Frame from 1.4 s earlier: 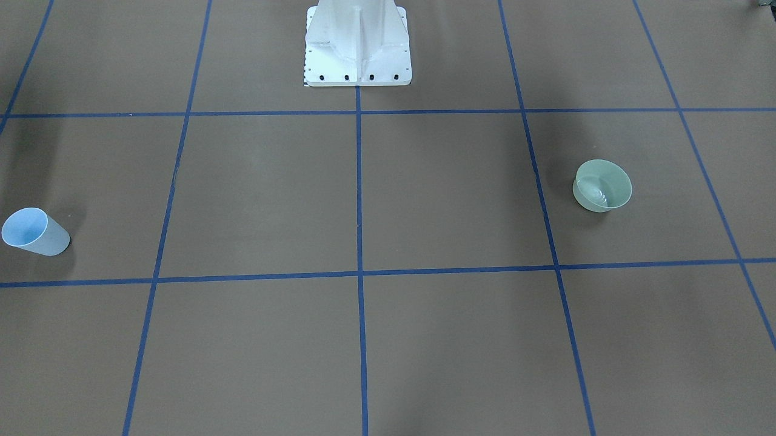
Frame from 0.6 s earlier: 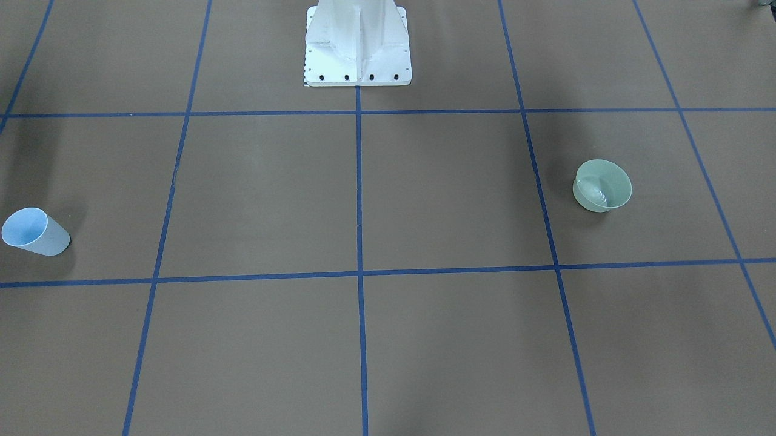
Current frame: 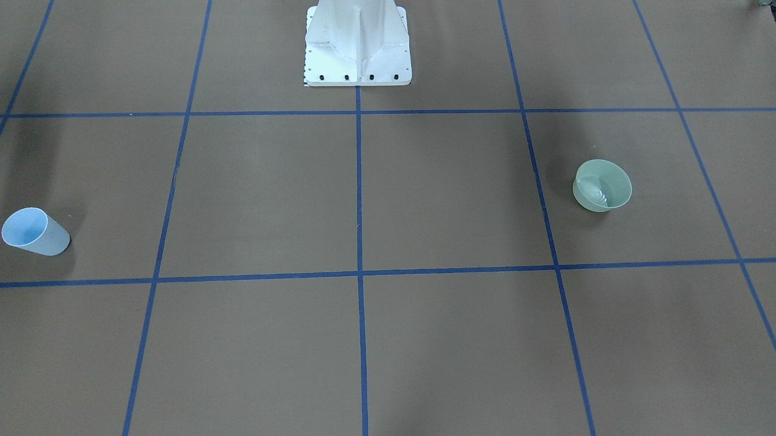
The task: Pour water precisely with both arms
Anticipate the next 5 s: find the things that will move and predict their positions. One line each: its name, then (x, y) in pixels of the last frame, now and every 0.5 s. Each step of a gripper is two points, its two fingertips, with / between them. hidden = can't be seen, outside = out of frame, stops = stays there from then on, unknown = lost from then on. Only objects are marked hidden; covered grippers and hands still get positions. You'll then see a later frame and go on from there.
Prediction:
pale green bowl: (603, 185) (603, 185) (603, 185) (603, 185) (603, 185) (603, 185) (567, 184) (529, 182) (459, 198) (374, 226) (353, 238)
robot's left gripper: outside outside/(762, 185) (702, 190)/(666, 191) (650, 176)/(616, 176) (636, 175)/(603, 175) (626, 179)/(606, 180) (611, 177)/(610, 177) (588, 175)/(587, 175) (470, 190)/(469, 191) (397, 223)/(395, 223) (378, 231)/(377, 232)

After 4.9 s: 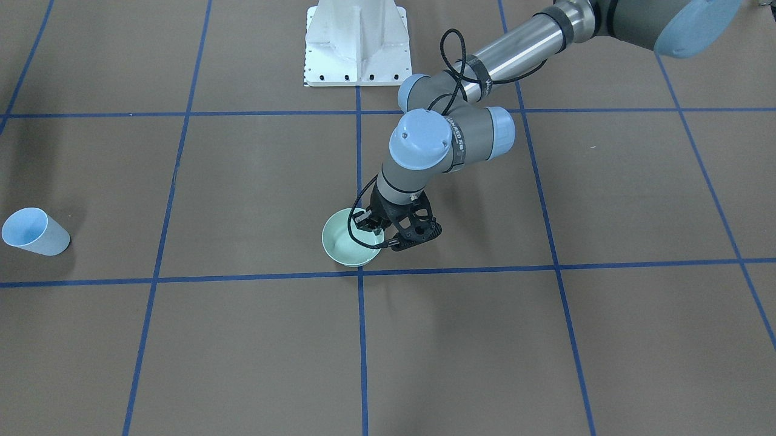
robot's left gripper: (378, 230)/(377, 231) (385, 233)/(376, 236) (422, 223)/(382, 238) (428, 213)/(385, 228) (433, 211)/(391, 226) (447, 214)/(405, 228) (461, 217)/(418, 231) stops
robot's right gripper: outside outside outside outside outside (27, 153)/outside (56, 184)/(7, 172) (58, 205)/(11, 195) (69, 215)/(22, 207) (77, 225)/(29, 217) (73, 231)/(24, 223)

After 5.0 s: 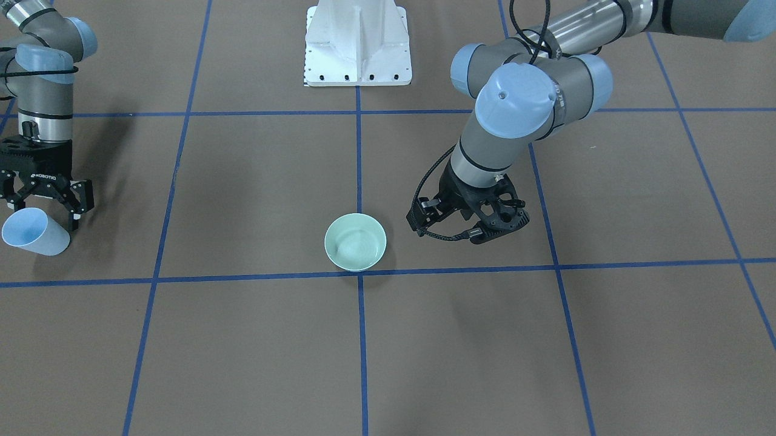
light blue cup: (35, 231) (32, 234) (28, 236) (24, 238) (77, 239) (134, 240) (193, 239) (263, 222) (297, 211) (319, 207) (316, 214)
robot's left gripper: (463, 217)/(421, 231) (463, 217)/(421, 231) (464, 218)/(422, 233) (463, 218)/(421, 232) (465, 217)/(423, 230) (524, 222)/(480, 229) (573, 235)/(527, 241) (595, 240)/(549, 247) (622, 247)/(575, 254) (633, 249)/(585, 256) (636, 253)/(589, 259)
robot's right gripper: (72, 231)/(23, 223) (64, 236)/(14, 228) (64, 247)/(15, 238) (49, 253)/(10, 246) (44, 267)/(2, 265) (106, 283)/(60, 294) (225, 237)/(188, 262) (283, 219)/(254, 245) (317, 203)/(292, 228) (325, 197)/(306, 220) (328, 205)/(312, 228)

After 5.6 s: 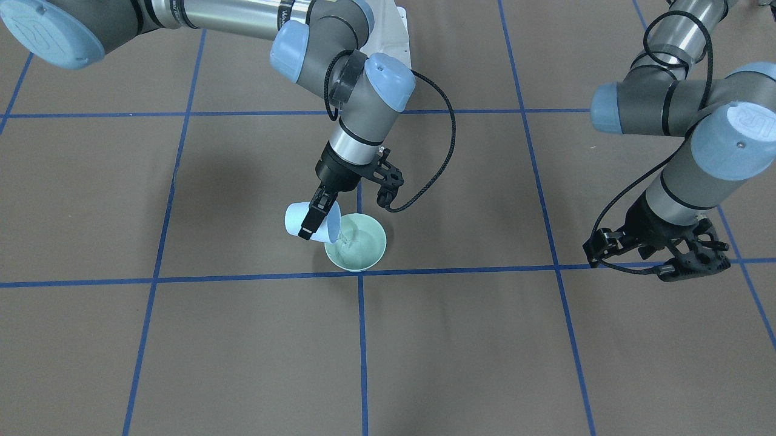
light blue cup: (313, 222) (311, 222) (315, 220) (316, 216) (281, 207) (193, 196) (105, 185) (56, 193) (16, 206) stops
robot's right gripper: (315, 215)/(305, 236) (311, 217)/(306, 237) (310, 216)/(309, 236) (326, 216)/(321, 234) (307, 202)/(285, 218) (251, 187)/(212, 202) (144, 192)/(101, 203) (54, 212)/(11, 219) (36, 217)/outside (35, 219)/outside (42, 218)/(1, 225)

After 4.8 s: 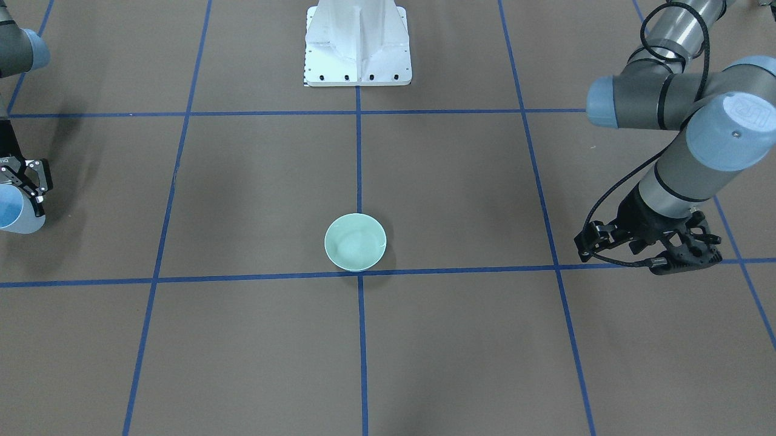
robot's left gripper: (629, 250)/(583, 256) (629, 251)/(582, 257) (628, 251)/(581, 257) (628, 251)/(581, 257) (628, 251)/(581, 257) (629, 250)/(582, 257) (628, 251)/(581, 257) (589, 251)/(541, 255) (493, 226)/(448, 229) (429, 220)/(386, 219) (401, 232)/(360, 232)
robot's right gripper: (39, 218)/outside (42, 218)/(2, 225) (43, 217)/(1, 224) (47, 210)/outside (56, 200)/(6, 213) (42, 194)/outside (7, 201)/outside outside outside outside outside

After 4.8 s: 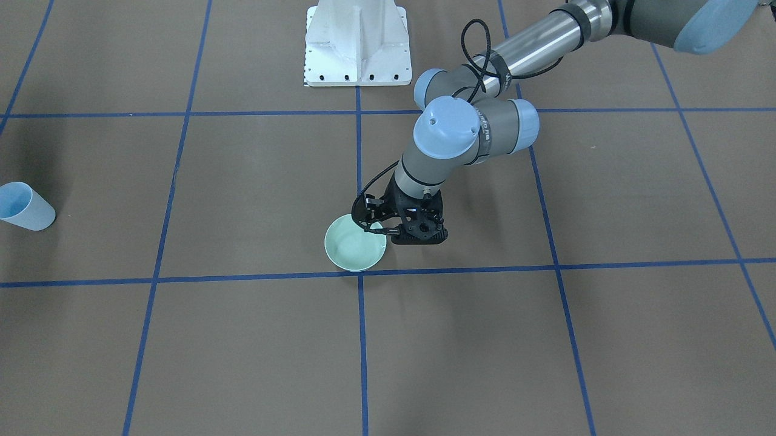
pale green bowl: (355, 242) (356, 245) (356, 247) (398, 240) (484, 222) (570, 204) (634, 192) (665, 189) (683, 187) stops
robot's left gripper: (410, 227)/(368, 227) (398, 236)/(364, 237) (389, 246)/(378, 247) (385, 247)/(384, 247) (483, 244)/(482, 244) (610, 214)/(609, 214) (656, 190)/(655, 190) (694, 187)/(693, 187) (732, 189)/(712, 186) (768, 194)/(724, 190) outside

